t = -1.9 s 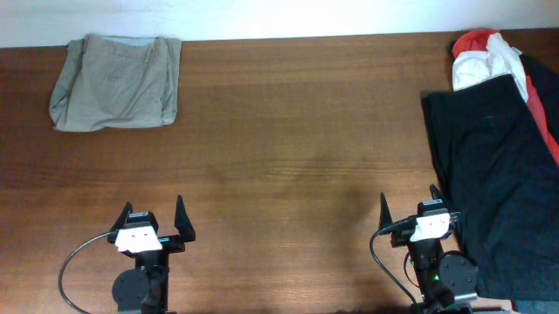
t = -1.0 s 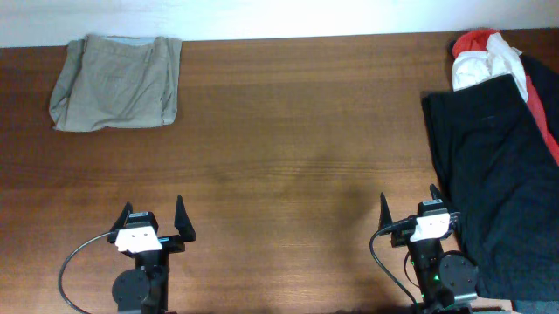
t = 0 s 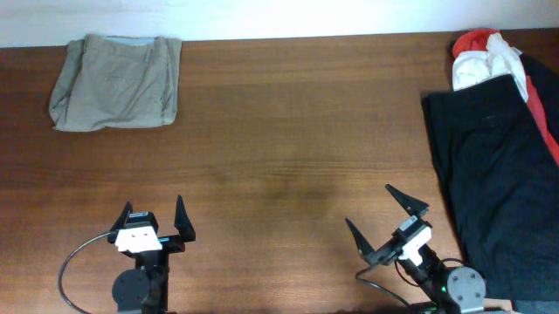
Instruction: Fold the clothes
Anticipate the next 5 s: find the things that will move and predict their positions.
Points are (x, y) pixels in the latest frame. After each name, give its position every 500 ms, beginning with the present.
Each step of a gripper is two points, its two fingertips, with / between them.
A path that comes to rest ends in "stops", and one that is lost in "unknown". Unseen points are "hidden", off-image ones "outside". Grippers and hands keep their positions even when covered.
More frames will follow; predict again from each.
black shorts: (502, 192) (502, 192) (502, 192) (502, 192) (502, 192) (502, 192) (485, 180) (391, 168) (312, 170) (293, 178) (290, 180)
right gripper: (346, 218)/(386, 184) (376, 193)/(431, 167) (373, 132)/(388, 109) (397, 114)/(392, 90) (407, 131)/(403, 107) (420, 130)/(416, 112) (417, 100)/(416, 90) (299, 105)/(300, 100) (201, 146)/(203, 140) (271, 137)/(270, 118) (372, 146)/(365, 124)

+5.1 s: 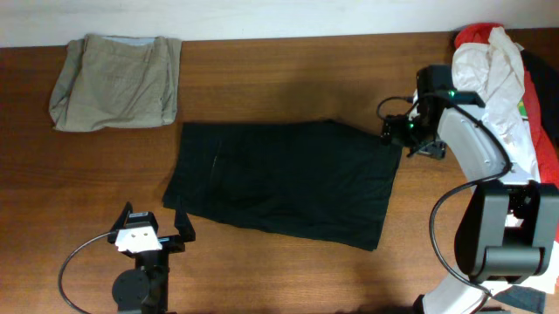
black shorts: (290, 180) (290, 180) (288, 172) (294, 162) (294, 162) (294, 162) (294, 162) (294, 162) (294, 162) (294, 162) (284, 163)
left gripper: (128, 201)/(179, 194) (128, 201)/(179, 194) (128, 201)/(179, 194) (128, 201)/(179, 194) (129, 201)/(180, 195) (137, 193)/(188, 193) (139, 168)/(191, 177) (185, 115)/(201, 122) (179, 129)/(194, 152) (186, 140)/(194, 153) (179, 149)/(182, 155)
right gripper: (392, 149)/(384, 127) (383, 157)/(379, 143) (383, 144)/(383, 139) (373, 123)/(373, 111) (436, 77)/(441, 52) (450, 79)/(458, 54) stops

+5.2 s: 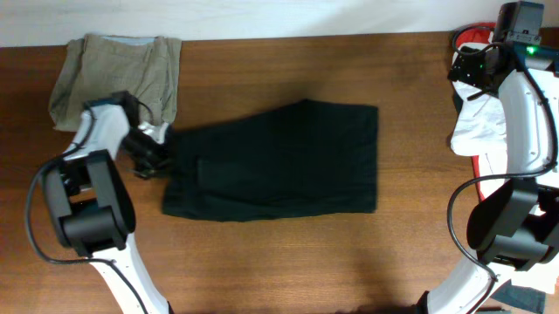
black shorts: (277, 164) (237, 151) (259, 143) (263, 146) (222, 144) (222, 133) (252, 129) (279, 133) (301, 135) stops
left gripper: (172, 152)/(175, 156) (155, 122)/(157, 127) (215, 114)/(217, 118) (226, 119)/(227, 124) (162, 115)/(164, 120) (178, 103)/(180, 108) (230, 104)/(231, 108) (280, 117)/(281, 121) (324, 127)/(324, 133) (324, 126)/(315, 142) (324, 132)/(307, 157)

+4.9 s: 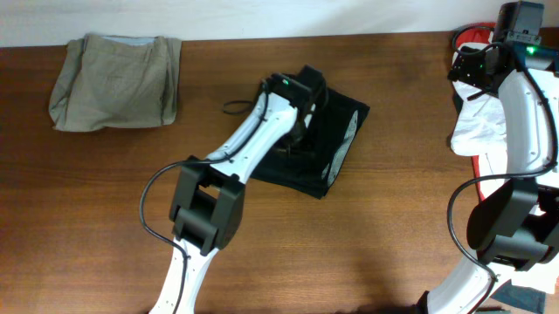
black shorts: (301, 135) (301, 136) (300, 138) (300, 138) (300, 138) (300, 138) (300, 138) (299, 138) (275, 129) (208, 104) (148, 80)
left gripper: (314, 124)/(299, 150) (339, 145)/(320, 171) (345, 143)/(327, 169) (358, 95)/(347, 123) (345, 114)/(334, 136) (281, 82)/(282, 107) (247, 69)/(252, 99) (262, 94)/(257, 119) (233, 103)/(233, 109) (176, 84)/(177, 89) (126, 64)/(128, 69)

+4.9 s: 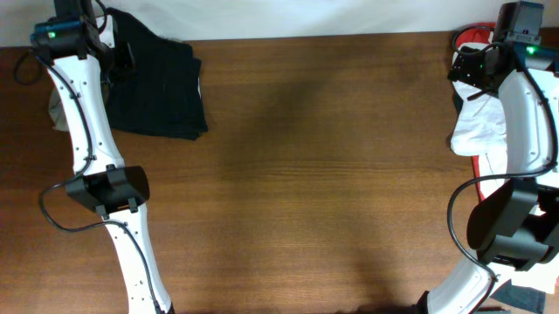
black shorts: (150, 82) (134, 67) (131, 62) (150, 66) (145, 64) (131, 70) (117, 76) (109, 80) (109, 85) (107, 89) (107, 89)
left gripper: (128, 67)/(129, 72) (119, 45)/(121, 51) (118, 38)/(120, 44) (146, 34)/(148, 39) (132, 36)/(134, 41) (108, 57)/(110, 62) (84, 78)/(86, 83) (66, 88)/(69, 97) (70, 63)/(79, 80) (85, 52)/(99, 74) (93, 75)/(103, 96)

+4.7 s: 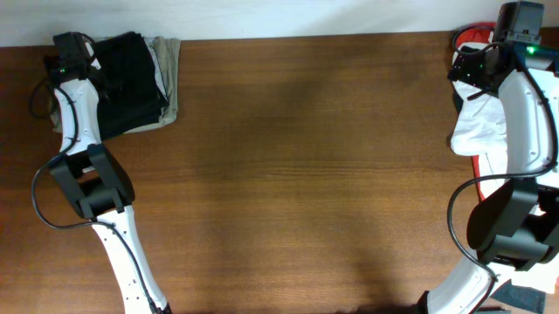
left gripper: (101, 74)/(112, 92) (89, 75)/(98, 98) (76, 77)/(85, 104) (87, 62)/(106, 88) (108, 73)/(137, 96) (149, 103)/(170, 127) (149, 153)/(190, 167) (141, 185)/(194, 190) (137, 197)/(187, 196) stops
right gripper: (450, 79)/(458, 54) (450, 79)/(458, 54) (450, 79)/(458, 54) (450, 79)/(458, 54) (450, 79)/(458, 54) (450, 79)/(458, 54) (450, 79)/(458, 54) (450, 79)/(458, 54) (450, 79)/(458, 54) (443, 71)/(452, 44) (425, 79)/(433, 47)

